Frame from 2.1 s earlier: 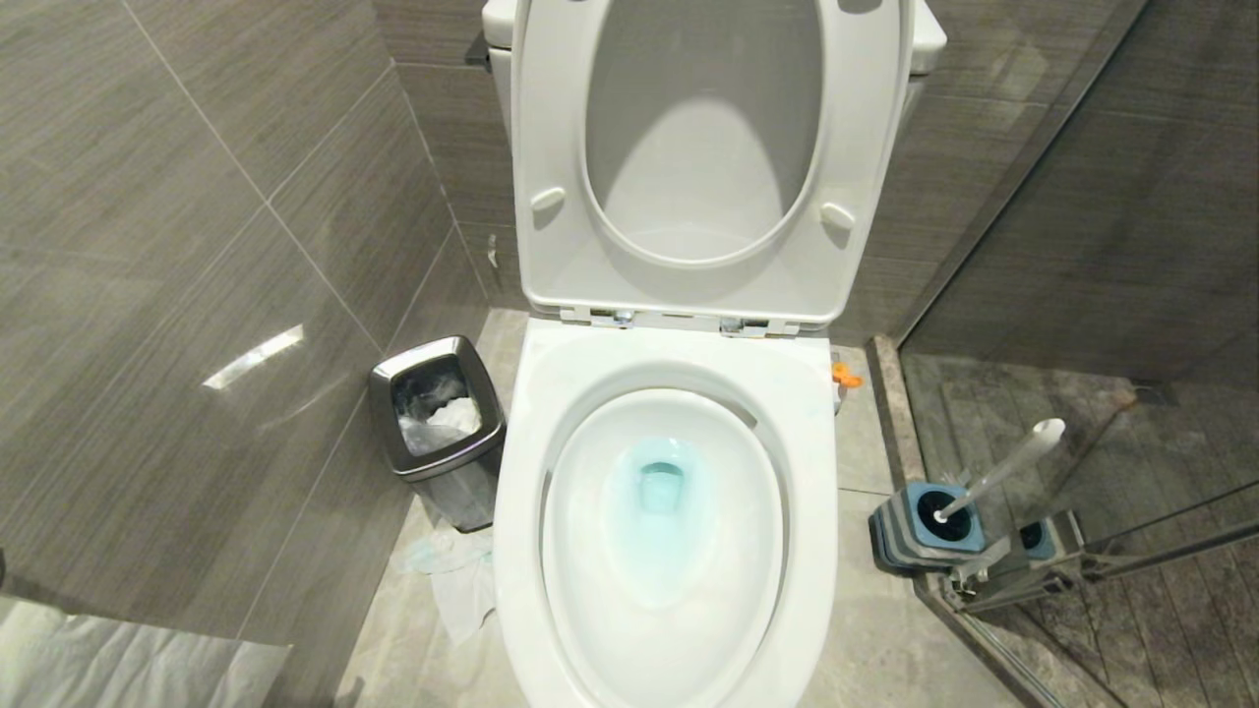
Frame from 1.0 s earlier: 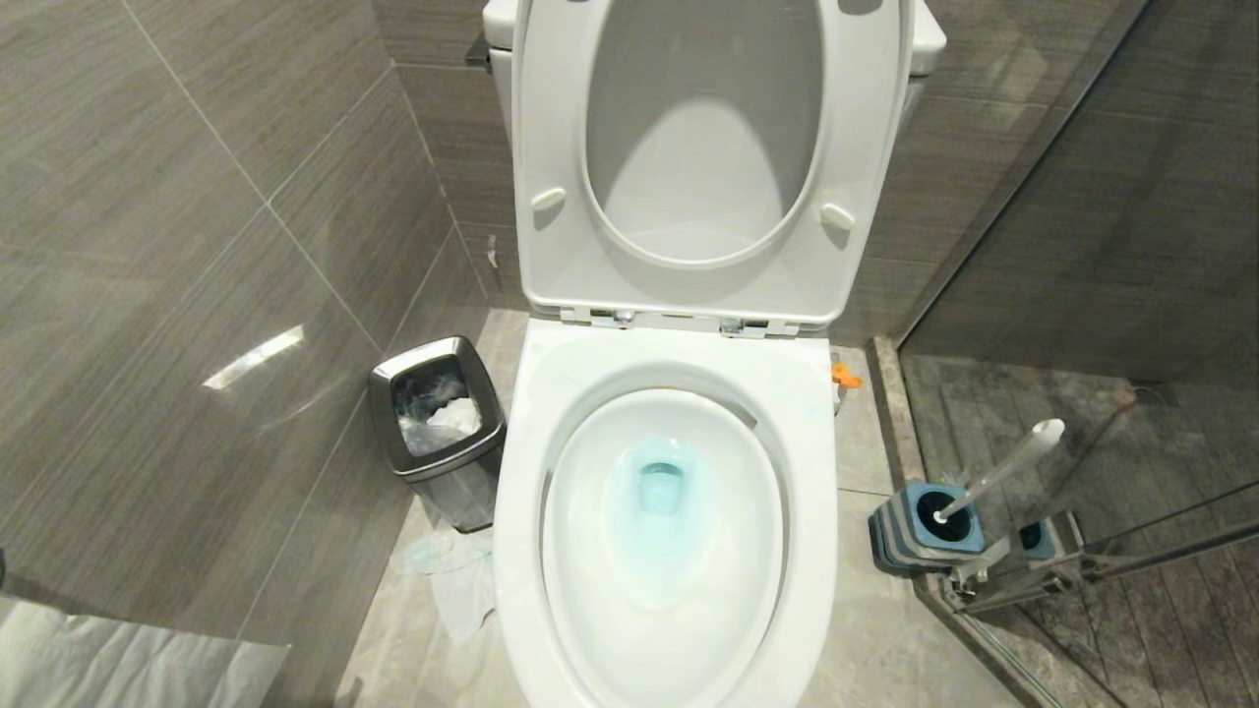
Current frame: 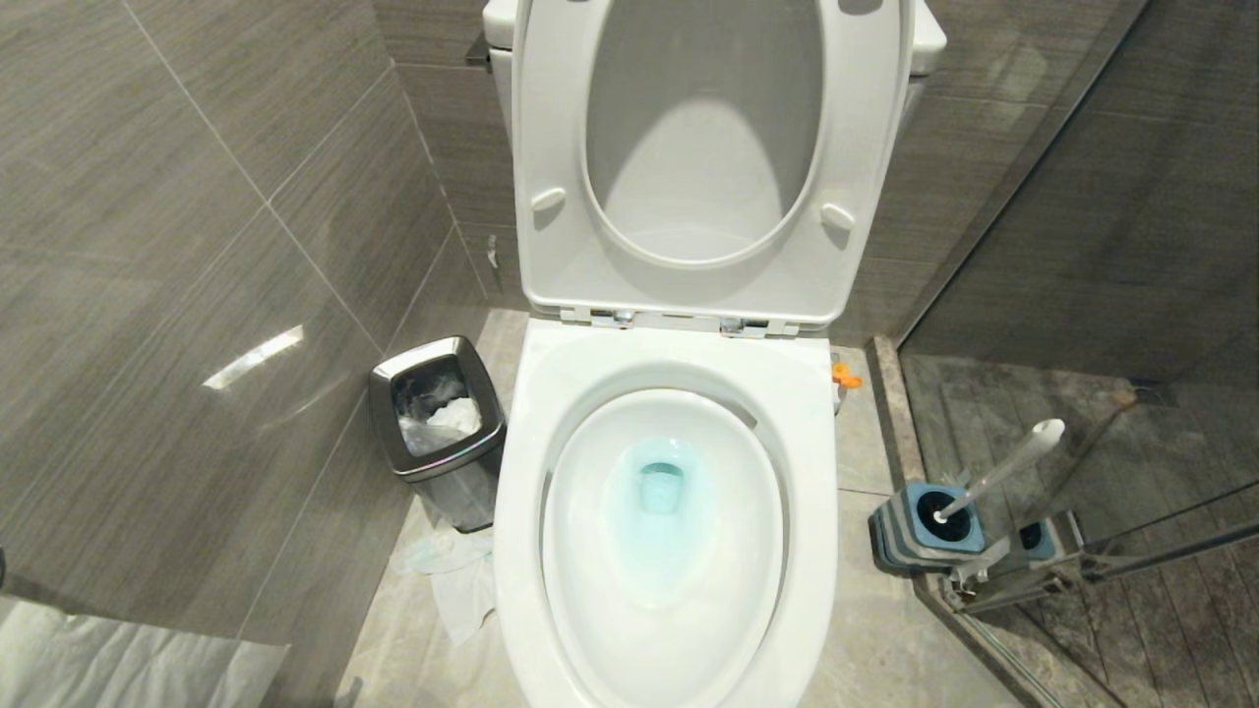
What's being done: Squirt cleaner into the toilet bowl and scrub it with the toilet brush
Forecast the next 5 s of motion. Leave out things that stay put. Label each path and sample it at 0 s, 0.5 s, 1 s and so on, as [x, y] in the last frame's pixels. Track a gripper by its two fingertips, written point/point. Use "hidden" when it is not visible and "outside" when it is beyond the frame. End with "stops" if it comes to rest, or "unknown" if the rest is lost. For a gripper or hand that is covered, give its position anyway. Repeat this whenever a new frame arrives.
white toilet seat: [700, 130] [700, 130] [700, 130] [700, 130] [700, 130] [700, 130] [700, 130] [700, 130] [705, 119] [710, 106] [715, 92]
white toilet lid: [702, 118] [702, 118] [702, 118] [702, 118] [702, 118] [702, 118] [702, 118] [702, 118] [707, 108] [712, 95] [717, 82]
robot's left gripper: outside outside outside outside outside [199, 18]/[202, 18] [230, 35]/[233, 35] outside outside outside outside

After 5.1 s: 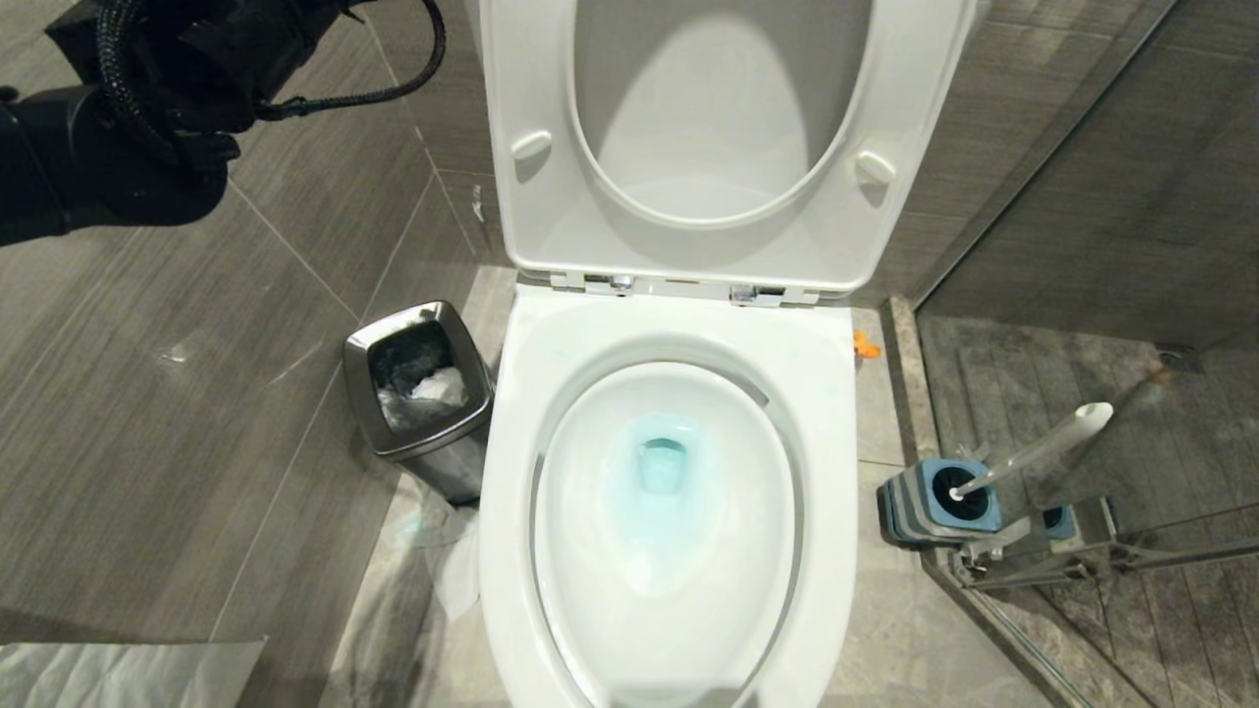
white toilet seat: [716, 90] [717, 88] [722, 77] [722, 76] [725, 70] [728, 64] stops
white toilet lid: [718, 81] [719, 78] [724, 69] [724, 68] [727, 62] [730, 56] stops

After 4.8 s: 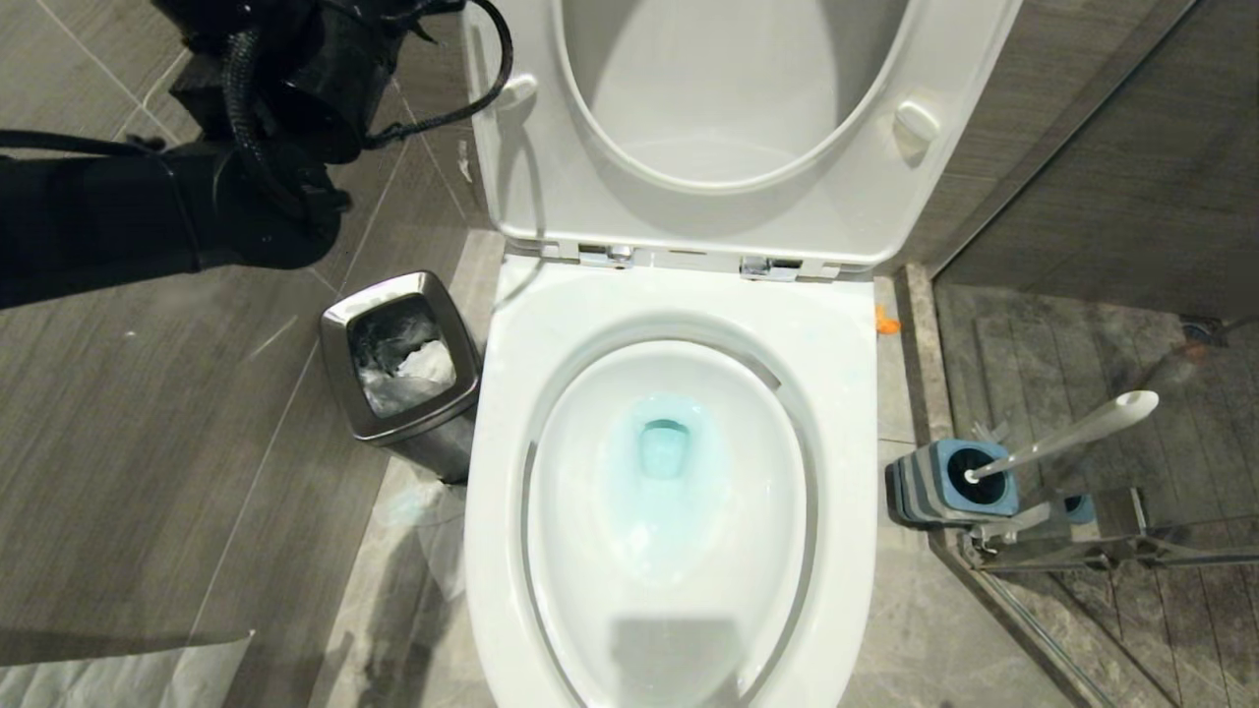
white toilet seat: [730, 59] [730, 59] [731, 57] [739, 43] [744, 31] stops
white toilet lid: [732, 51] [732, 51] [733, 49] [741, 35] [746, 24] stops

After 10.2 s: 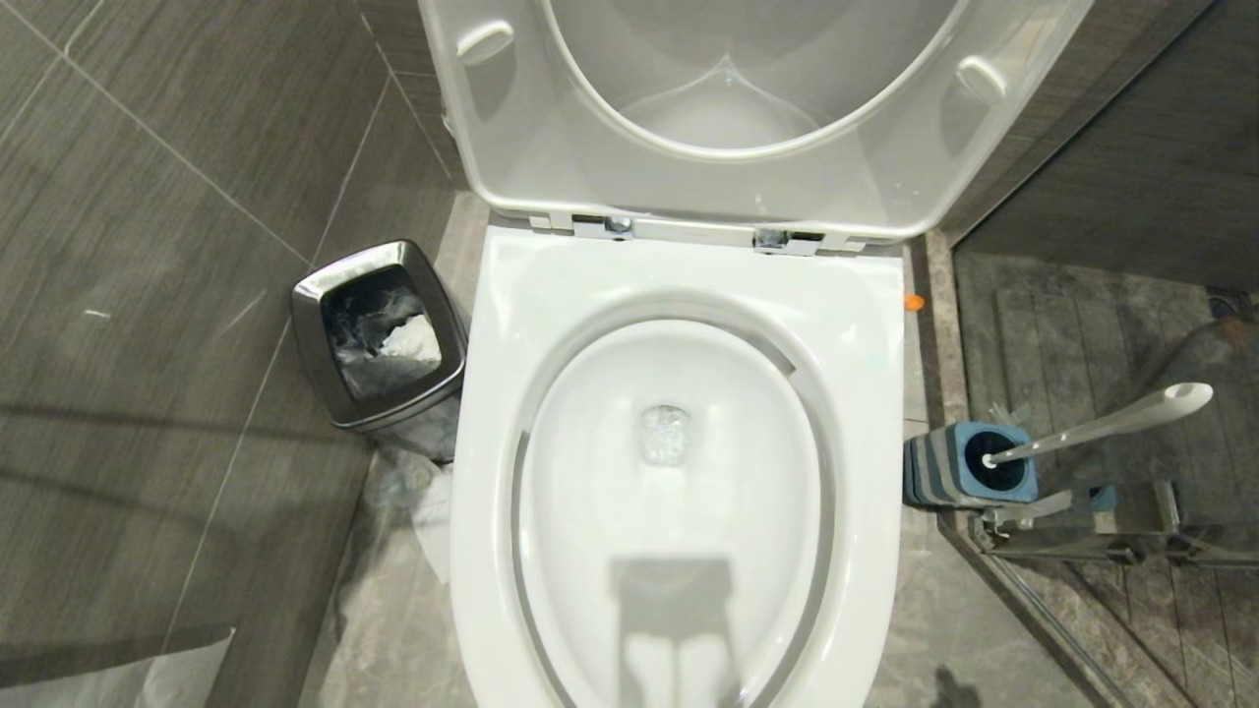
white toilet seat: [748, 30] [736, 57] [736, 57] [736, 57] [734, 62] [726, 82] stops
white toilet lid: [749, 22] [738, 49] [738, 49] [738, 49] [736, 54] [728, 74] stops
robot's left gripper: outside outside outside outside outside outside outside outside outside [454, 12]/[456, 13] [468, 36]/[470, 36]

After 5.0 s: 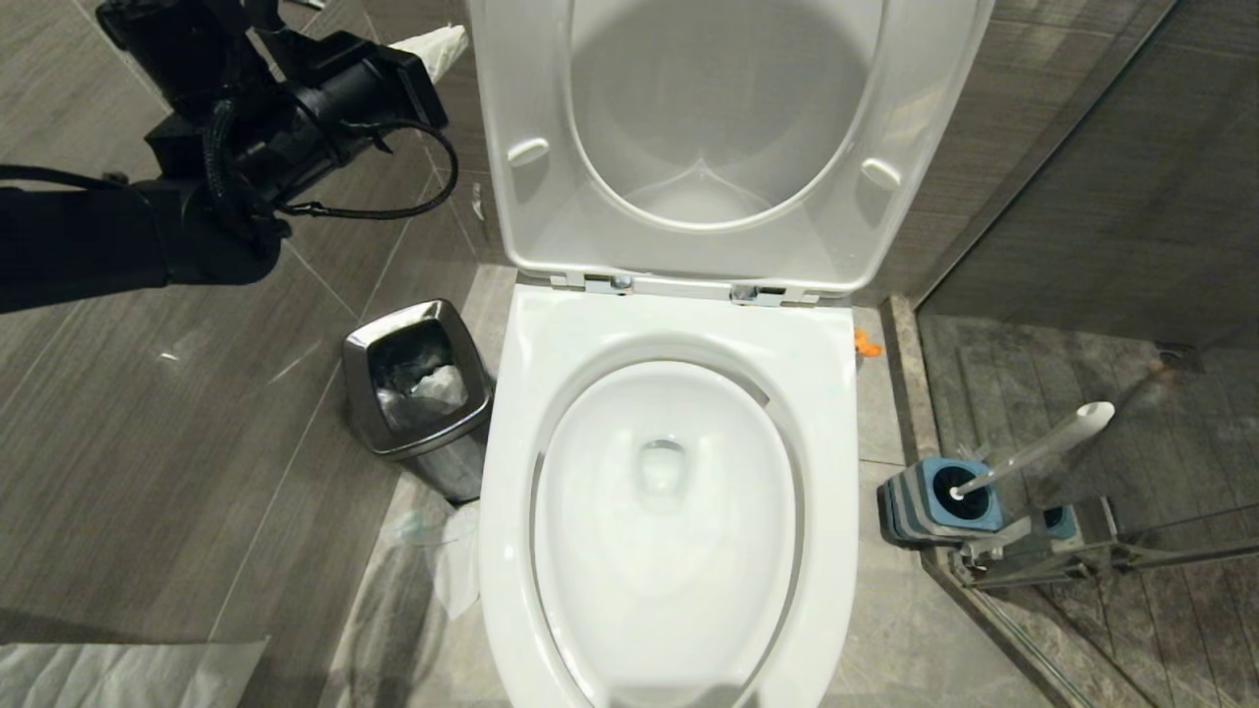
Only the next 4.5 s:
white toilet seat: [724, 87] [726, 87] [735, 90] [747, 109] [757, 137] [768, 164] [759, 226] [750, 320] [738, 385] [728, 415]
white toilet lid: [726, 79] [728, 79] [736, 80] [746, 86] [752, 89] [759, 93] [762, 101] [768, 114] [769, 135] [767, 155]
robot's left gripper: [468, 36]/[470, 36] [515, 48]/[517, 48] [557, 100]/[559, 101] [543, 146]/[544, 147] [522, 205]/[523, 207] [499, 216]/[500, 217] [443, 113]/[444, 113] outside outside outside

